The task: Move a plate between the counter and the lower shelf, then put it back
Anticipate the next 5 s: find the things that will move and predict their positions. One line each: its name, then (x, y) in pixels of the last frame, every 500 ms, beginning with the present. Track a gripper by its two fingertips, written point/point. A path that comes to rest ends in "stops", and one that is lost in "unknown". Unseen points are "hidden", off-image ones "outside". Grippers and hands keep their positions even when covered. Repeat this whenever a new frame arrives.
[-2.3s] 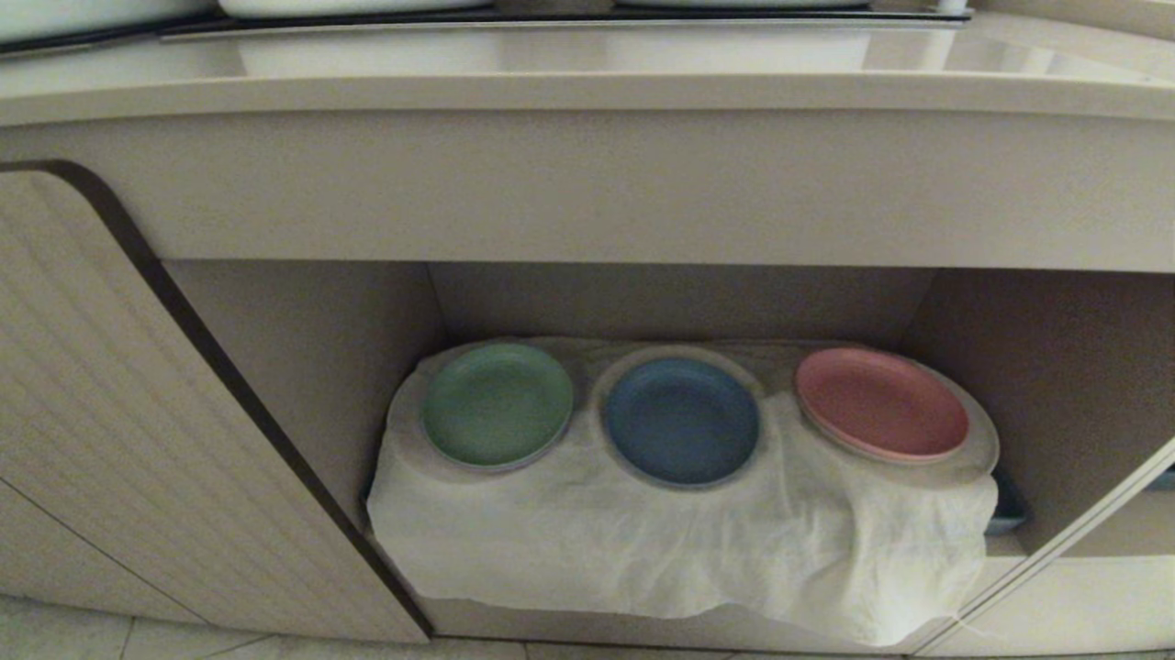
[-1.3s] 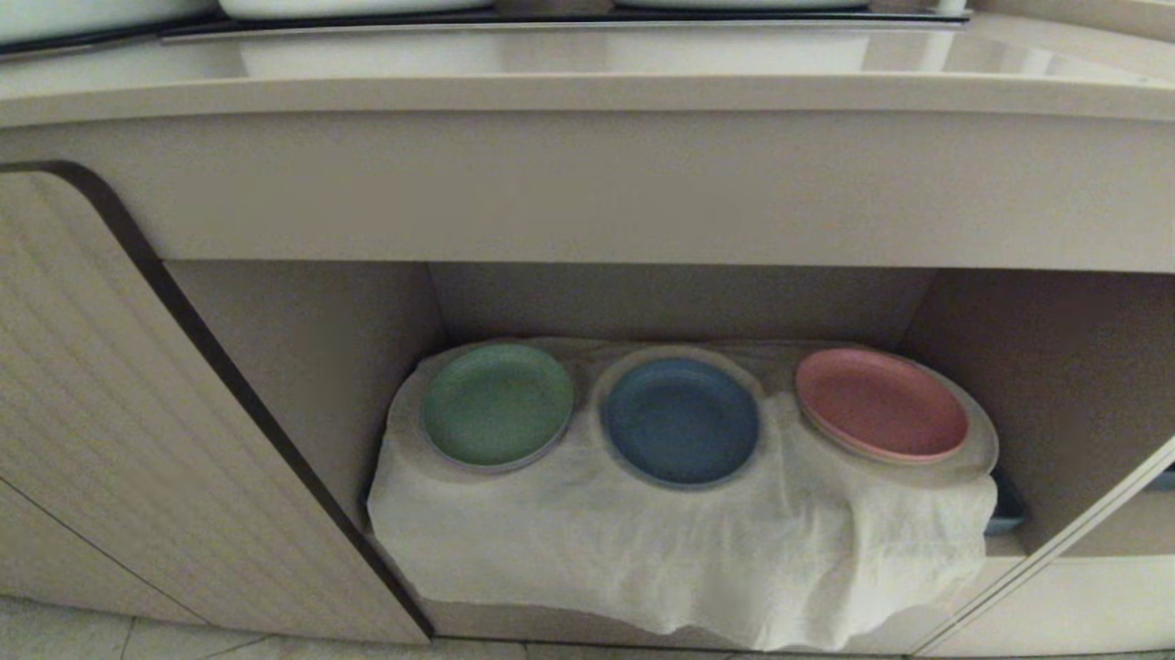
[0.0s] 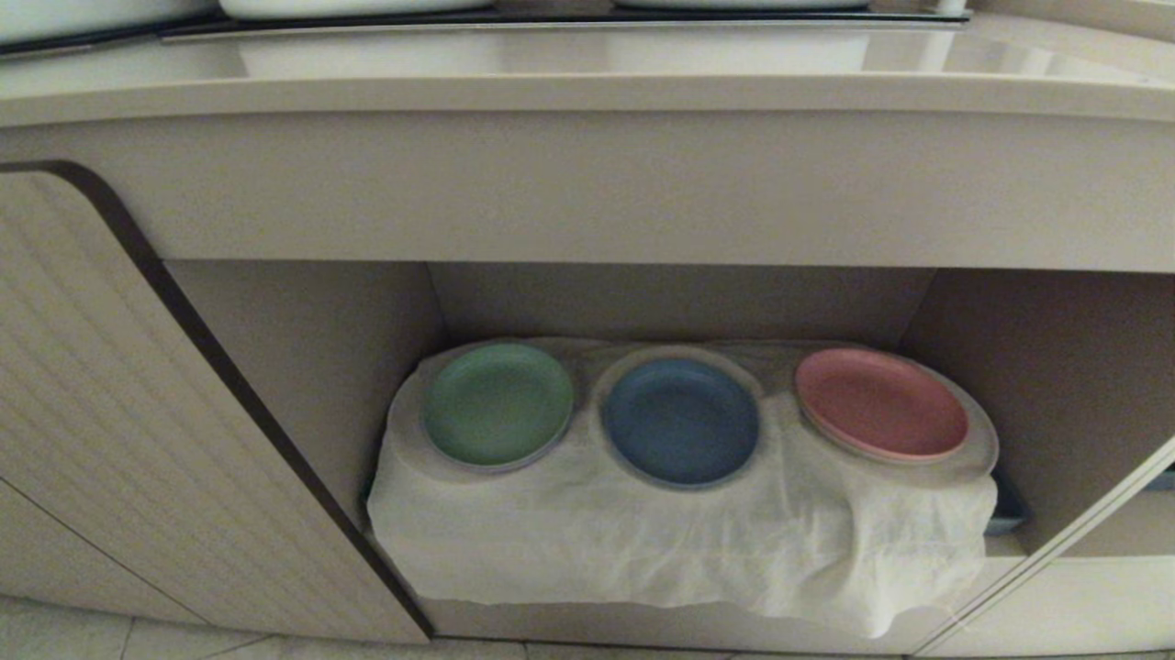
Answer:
robot's right gripper: outside outside outside outside (1107, 541)/(1110, 539) (968, 587)/(970, 585) (860, 509)/(862, 508) (771, 471)/(772, 470) (747, 471)/(749, 471) (750, 470)/(752, 470) (746, 459)/(749, 460)

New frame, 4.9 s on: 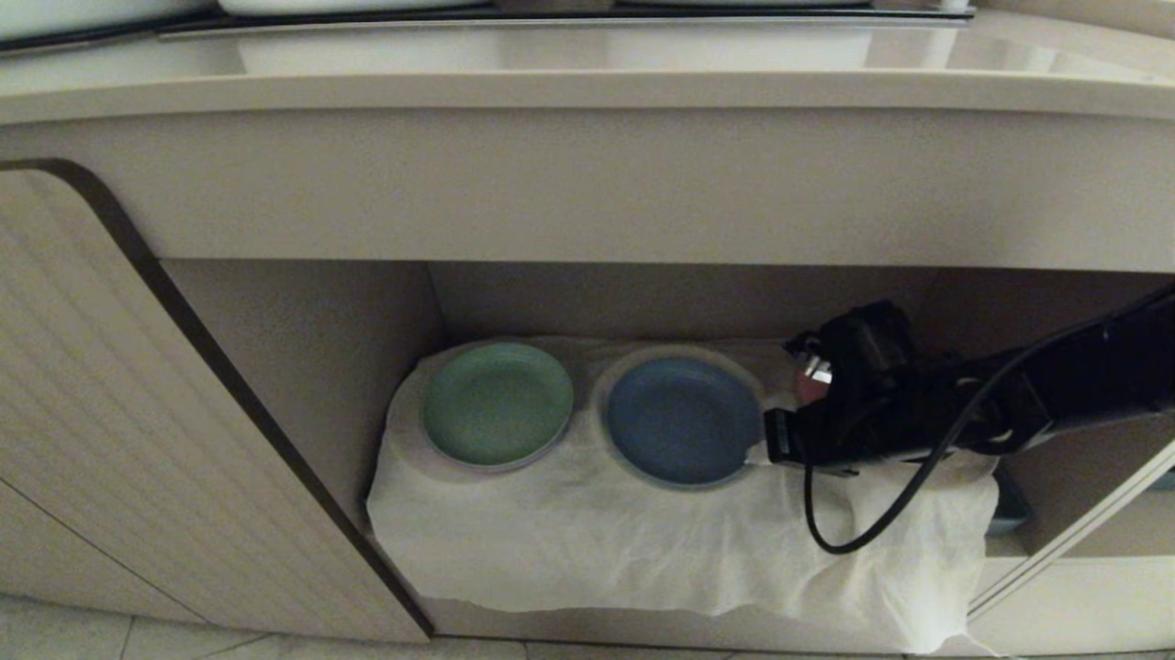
robot's right gripper: (749, 459)/(752, 460) (736, 457)/(739, 457) (715, 443)/(757, 451) (700, 428)/(757, 439) (690, 422)/(752, 434) (694, 422)/(761, 434) (701, 426)/(770, 438) (705, 428)/(775, 440) (700, 427)/(770, 438) (694, 426)/(763, 437) (691, 427)/(760, 438)

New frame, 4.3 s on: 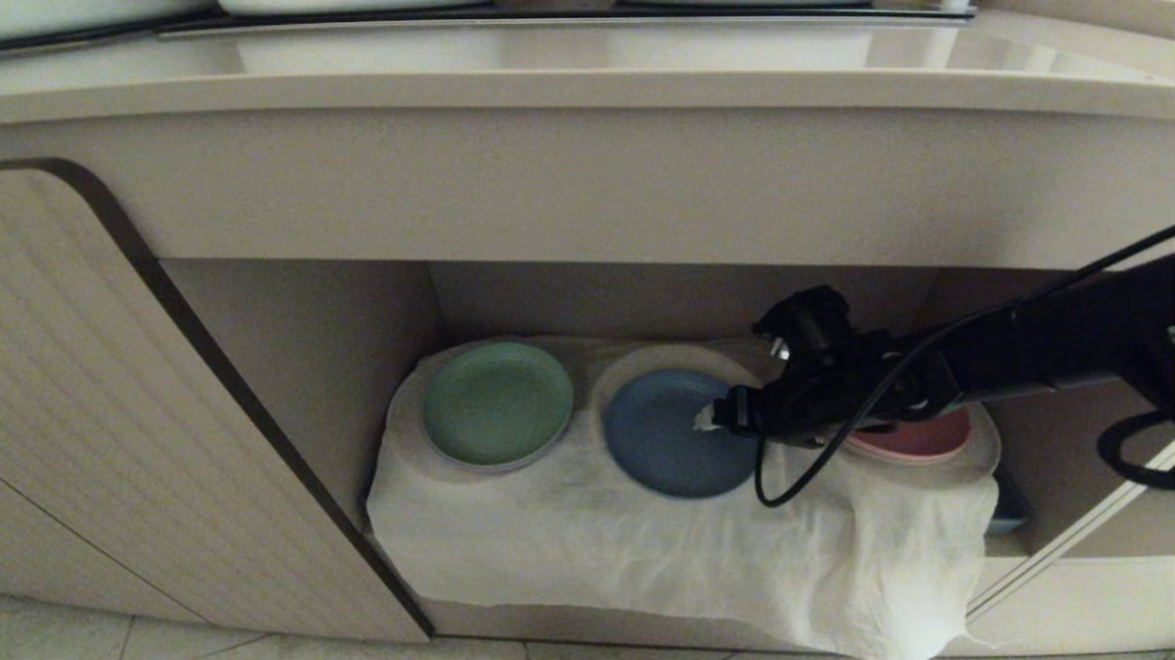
blue plate: (683, 433) (683, 433) (683, 433) (683, 433) (667, 430) (662, 435) (666, 447) (683, 469) (703, 488) (734, 512) (780, 550)
robot's right gripper: (696, 425)/(765, 437) (692, 426)/(760, 437) (691, 427)/(760, 438) (692, 427)/(760, 438) (713, 432)/(742, 437) (726, 434)/(728, 434) (734, 441)/(736, 441) (752, 457)/(754, 458) (777, 471)/(780, 472) (809, 486)/(812, 486) (860, 526)/(863, 526)

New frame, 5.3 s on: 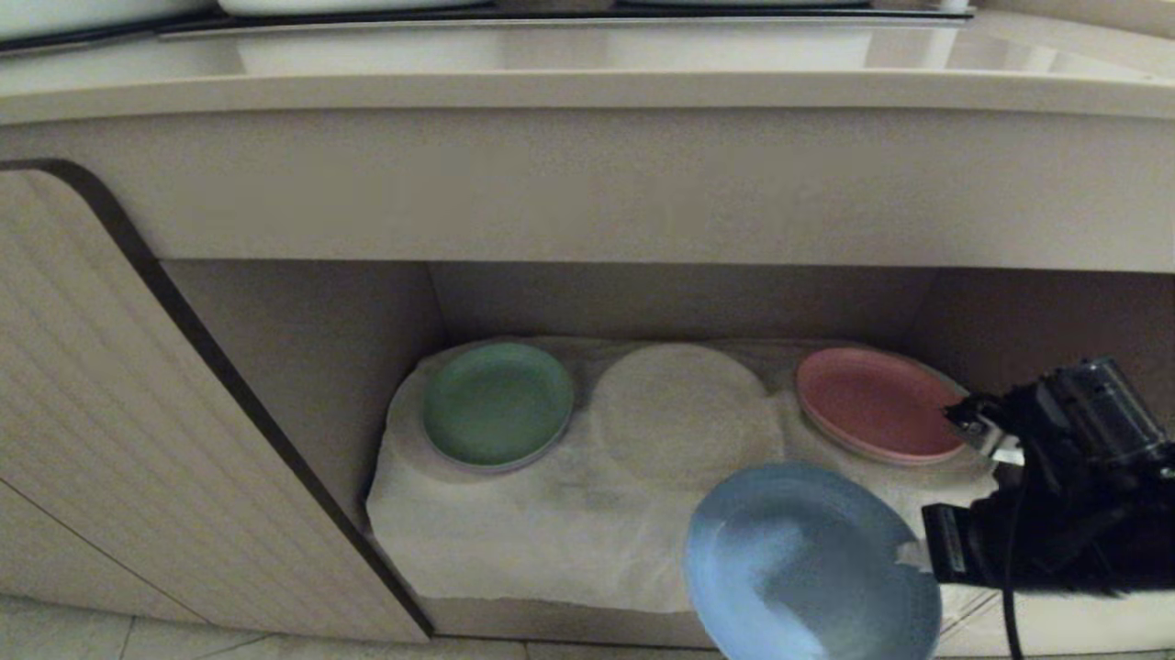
blue plate: (811, 574) (886, 625) (923, 655) (932, 658) stops
robot's right gripper: (904, 559)/(907, 559) (998, 624)/(1001, 624) outside outside outside outside outside outside stops

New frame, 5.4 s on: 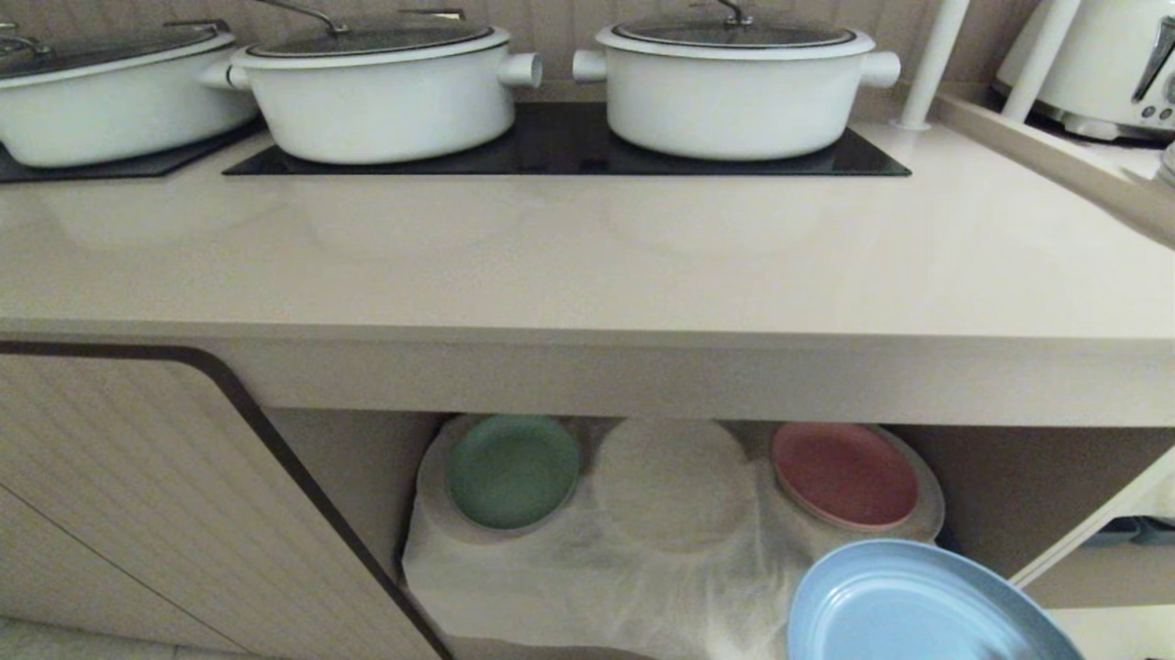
blue plate: (938, 658) (938, 658) (936, 658) (936, 658) (938, 658) (938, 658) (938, 658) (937, 658) (929, 658) (914, 634) (851, 580)
robot's right gripper: outside outside outside outside outside outside outside outside outside outside (967, 594)/(970, 595)

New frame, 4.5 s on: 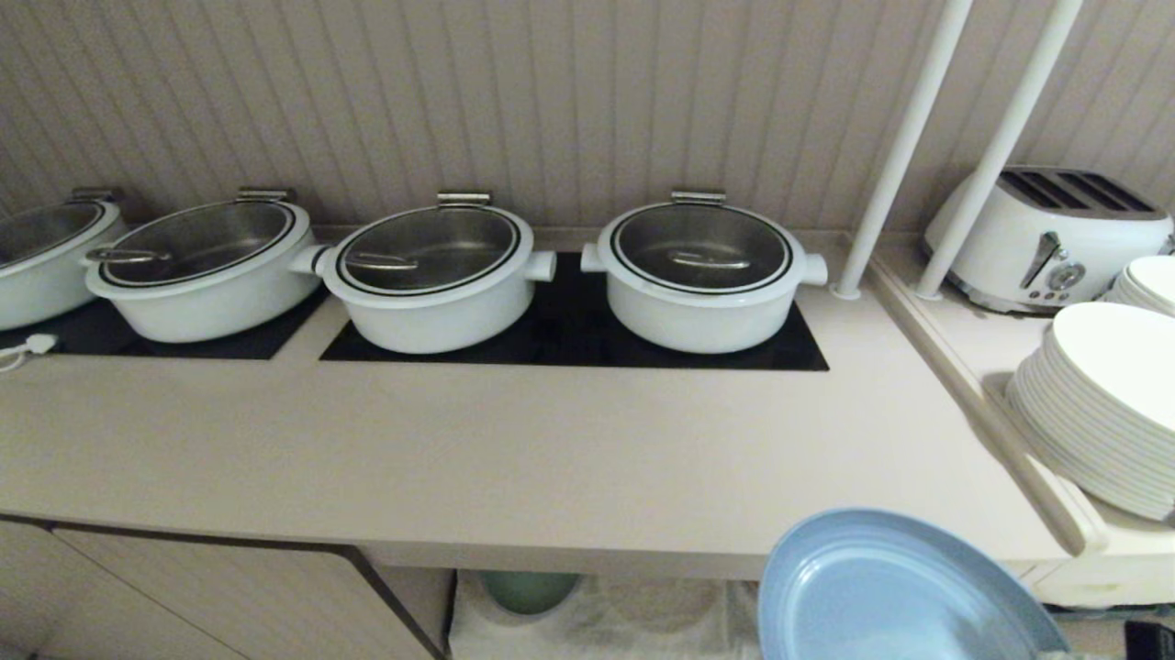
blue plate: (913, 632) (846, 577) (780, 521) (720, 472) (711, 463) stops
robot's right gripper: outside (961, 590)/(964, 591) (867, 520)/(870, 521) (797, 473)/(800, 474) (782, 465)/(784, 466) (782, 466)/(784, 467) (782, 468)/(784, 469) (761, 457)/(803, 476) (757, 446)/(817, 473) (773, 447)/(843, 479) (811, 471)/(879, 499)

